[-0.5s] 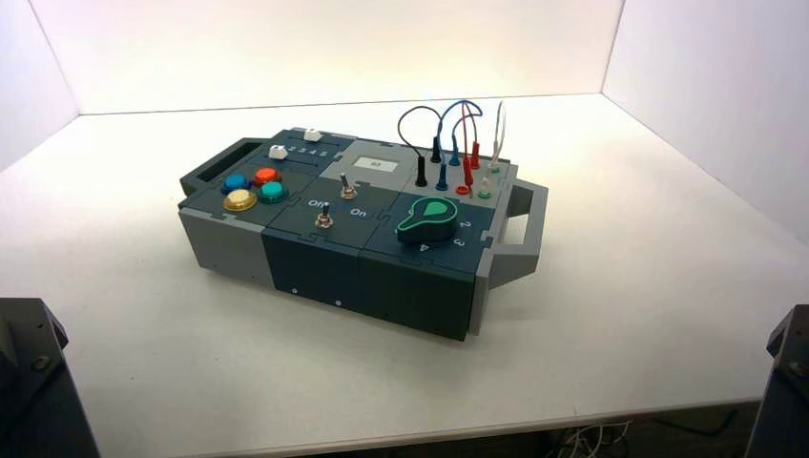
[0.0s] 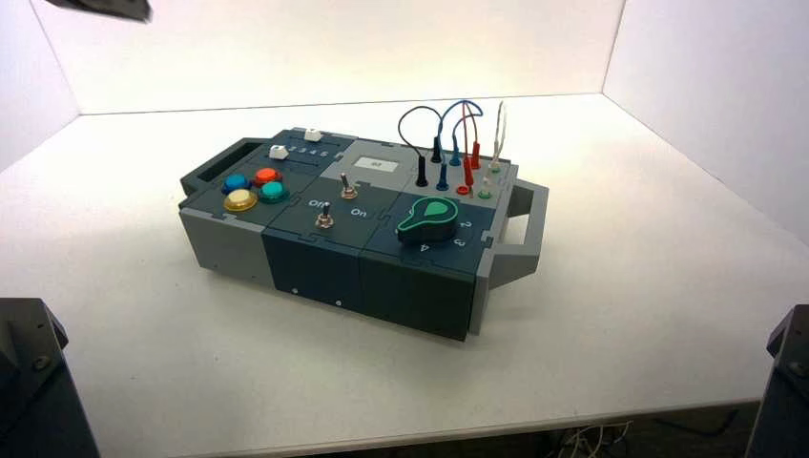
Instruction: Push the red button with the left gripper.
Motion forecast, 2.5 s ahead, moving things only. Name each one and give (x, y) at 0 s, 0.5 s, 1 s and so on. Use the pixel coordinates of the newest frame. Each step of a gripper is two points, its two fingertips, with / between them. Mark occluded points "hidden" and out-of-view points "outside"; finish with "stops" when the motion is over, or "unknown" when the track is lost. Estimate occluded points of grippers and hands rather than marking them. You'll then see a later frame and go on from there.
left gripper: (145, 22)/(149, 20) (224, 109)/(229, 106) (241, 136)/(246, 132) (256, 158)/(261, 156) (261, 174)/(266, 172) (262, 177)/(267, 175)

